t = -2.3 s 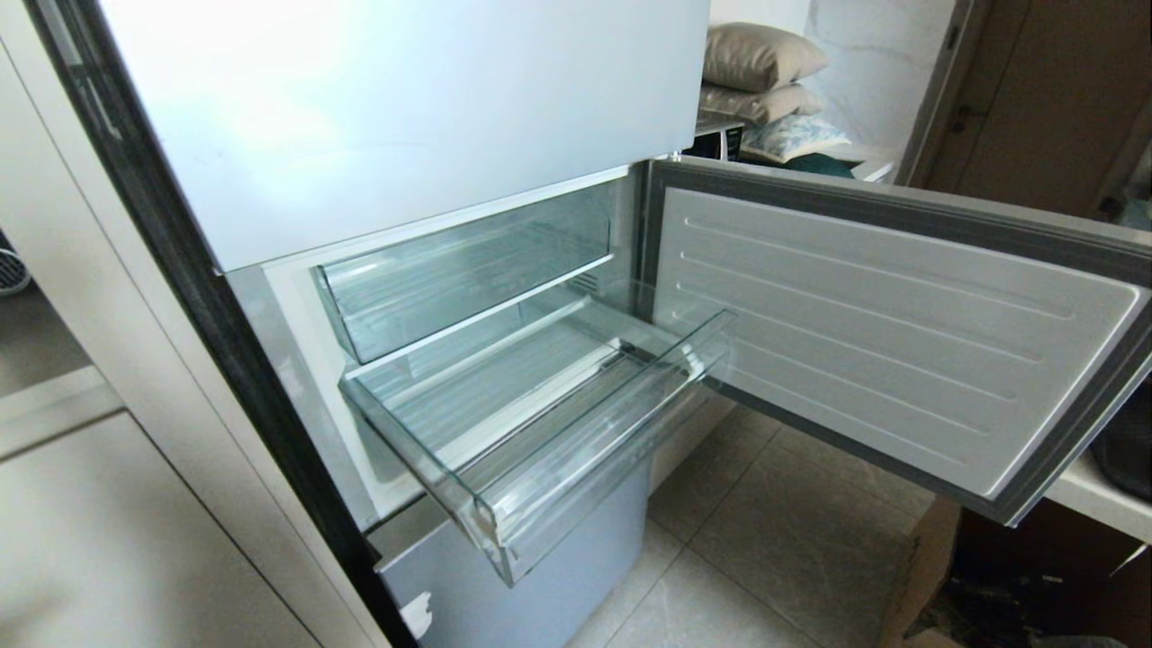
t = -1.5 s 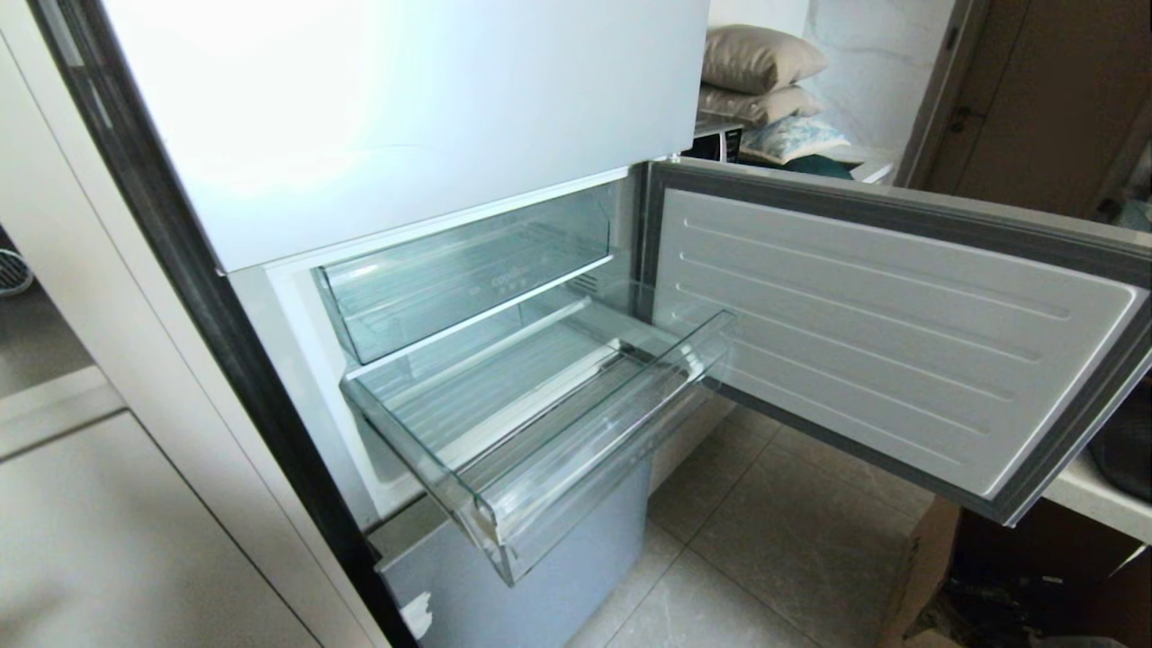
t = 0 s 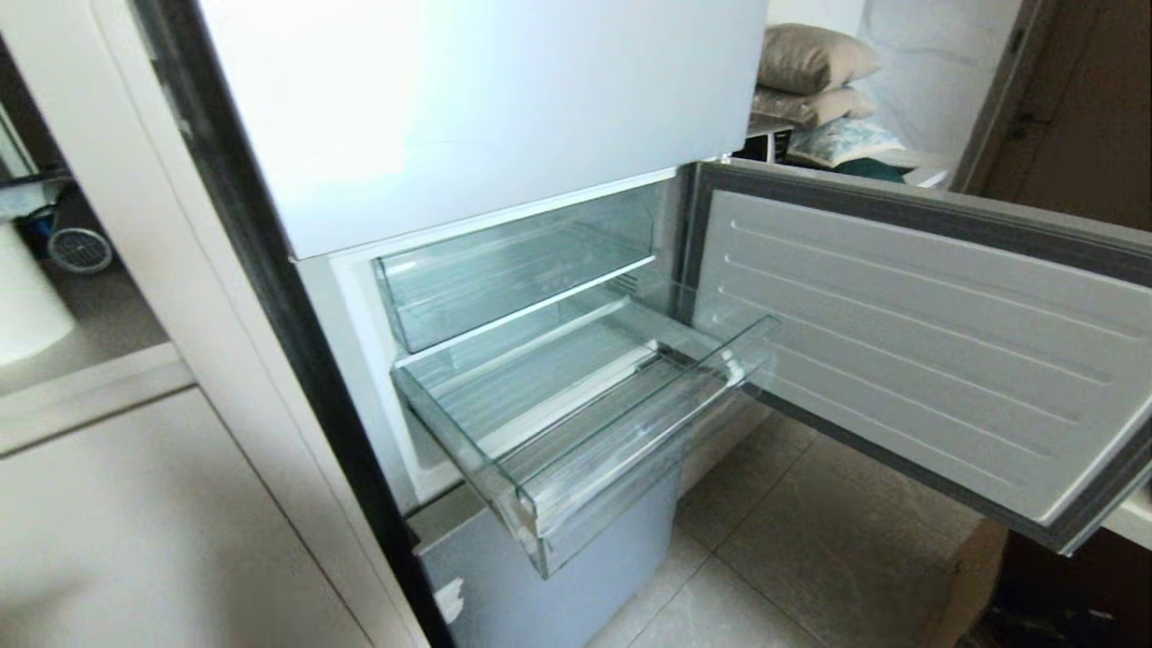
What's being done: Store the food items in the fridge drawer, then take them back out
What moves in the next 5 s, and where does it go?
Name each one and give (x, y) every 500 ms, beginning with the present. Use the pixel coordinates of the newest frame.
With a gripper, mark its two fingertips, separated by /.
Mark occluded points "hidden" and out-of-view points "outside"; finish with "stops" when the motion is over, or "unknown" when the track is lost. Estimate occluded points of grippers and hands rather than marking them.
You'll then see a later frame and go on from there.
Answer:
clear plastic fridge drawer: (581, 410) (758, 434) (918, 456) (972, 475) (1012, 490) (1009, 475) (1005, 450) (991, 423) (986, 414) stops
silver fridge door with white tape: (936, 337) (1025, 361) (1102, 382) hidden hidden hidden hidden hidden hidden hidden hidden
right gripper: outside outside outside outside outside outside (945, 490)/(945, 497) (917, 459)/(917, 466) (987, 482)/(985, 490) (1089, 524)/(1084, 533) outside

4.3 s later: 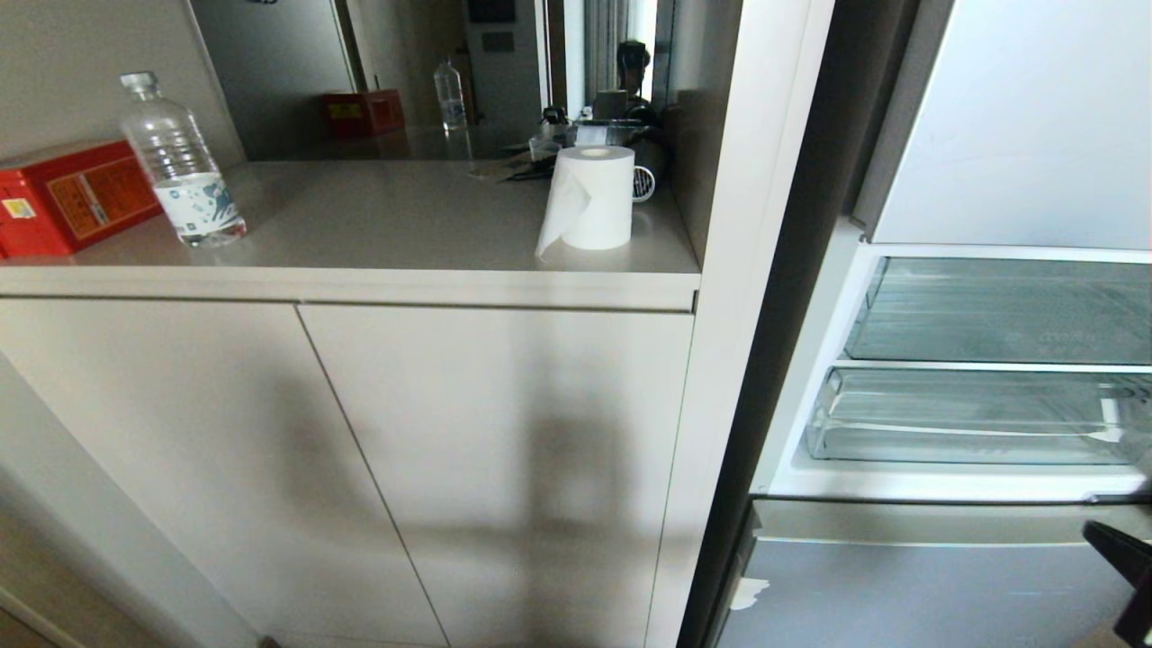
clear plastic fridge drawer: (986, 414) (986, 414) (954, 405) (831, 373) (668, 358) (510, 364) (419, 378) stops
silver fridge door with white tape: hidden hidden hidden (1102, 382) (1021, 368) (909, 335) (831, 312) stops
right gripper: (1089, 524)/(1084, 533) outside outside outside outside outside outside outside outside outside (1112, 288)/(1112, 297)

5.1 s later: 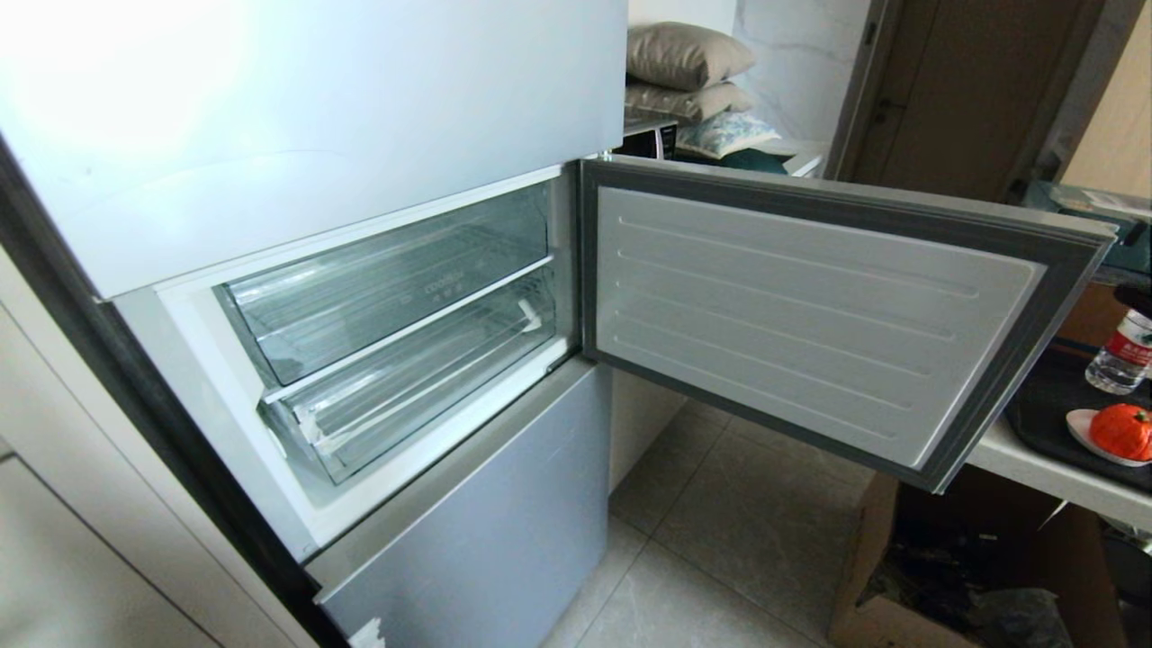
silver fridge door with white tape: (824, 311) (827, 321) (830, 331) (803, 368) (666, 408) (519, 417) (496, 416) (438, 379) (385, 349) stops
right gripper: (1112, 288)/(1112, 297) (1088, 300)/(1088, 309) (1063, 312)/(1063, 321) (993, 357)/(993, 367) (888, 400)/(888, 409) (762, 387)/(761, 395) (629, 335)/(629, 342) (519, 322)/(518, 329) (597, 355)/(594, 364) (836, 404)/(830, 415) outside

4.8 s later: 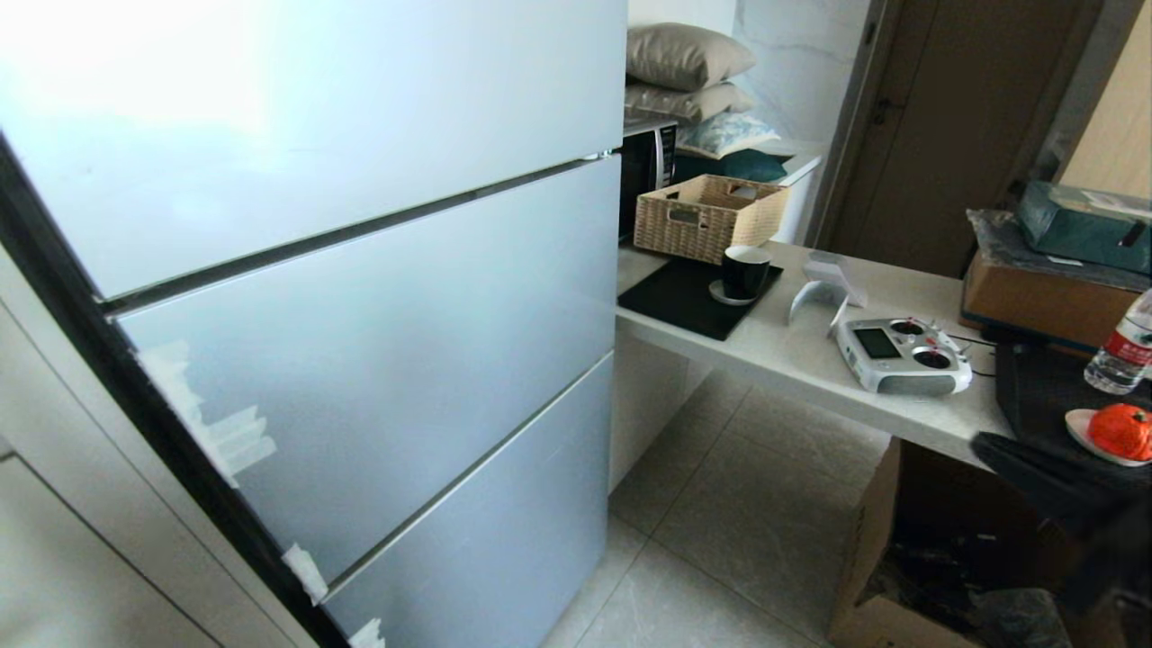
left gripper: outside outside outside outside outside outside outside (92, 455)/(97, 466) (112, 395)/(117, 404) (129, 373)/(134, 382) (146, 377)/(151, 387)

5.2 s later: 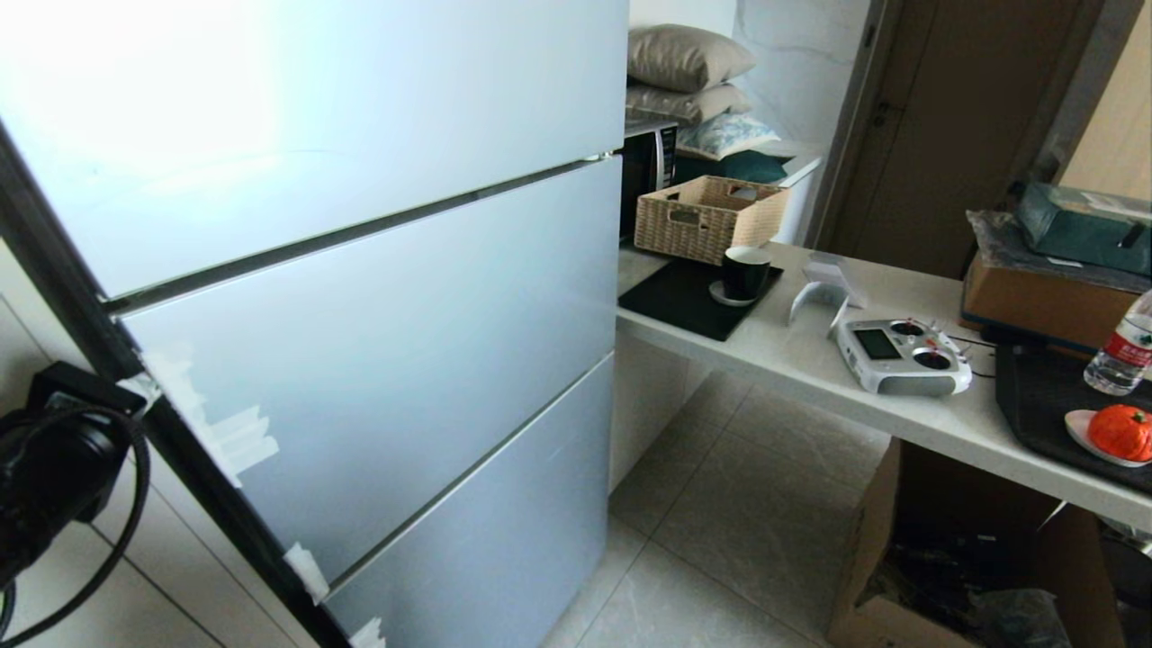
silver fridge door with white tape: (385, 349) (386, 350) (396, 362) (403, 368) (396, 361) (385, 349) (385, 349) (392, 355) (405, 366) (426, 382) (441, 392)
left gripper: (153, 380)/(158, 391) (166, 397)/(172, 408) (182, 415)/(188, 425) (235, 477)/(241, 488) (250, 520)/(256, 532) (117, 420)/(123, 431) (119, 372)/(125, 382) (165, 376)/(170, 387) (209, 417)/(214, 428) (279, 477)/(285, 488) (326, 511)/(331, 524)

